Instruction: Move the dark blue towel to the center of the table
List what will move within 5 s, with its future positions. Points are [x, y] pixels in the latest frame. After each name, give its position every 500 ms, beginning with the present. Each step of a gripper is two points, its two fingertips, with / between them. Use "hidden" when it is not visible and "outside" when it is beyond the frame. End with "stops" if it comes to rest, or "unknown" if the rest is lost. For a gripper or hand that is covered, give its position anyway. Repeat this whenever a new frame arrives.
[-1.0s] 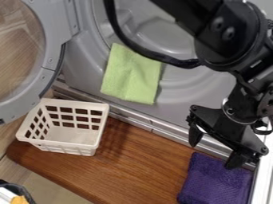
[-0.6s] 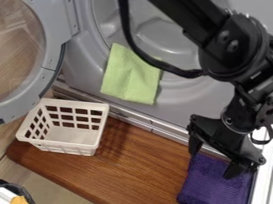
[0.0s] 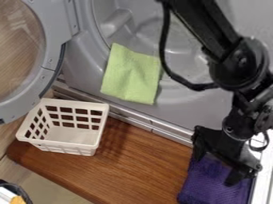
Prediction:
dark blue folded towel: [217, 186] [217, 186] [217, 186] [217, 186] [203, 182] [181, 178] [144, 170] [130, 167] [128, 168] stops
black robot gripper: [196, 161]/[227, 185] [196, 168]/[226, 192] [198, 173]/[227, 195] [199, 178]/[228, 197] [186, 174]/[214, 191] [165, 168]/[193, 182] [128, 162]/[155, 172] [115, 160]/[142, 168] [115, 155]/[144, 166] [118, 149]/[150, 160] [123, 138]/[156, 151]

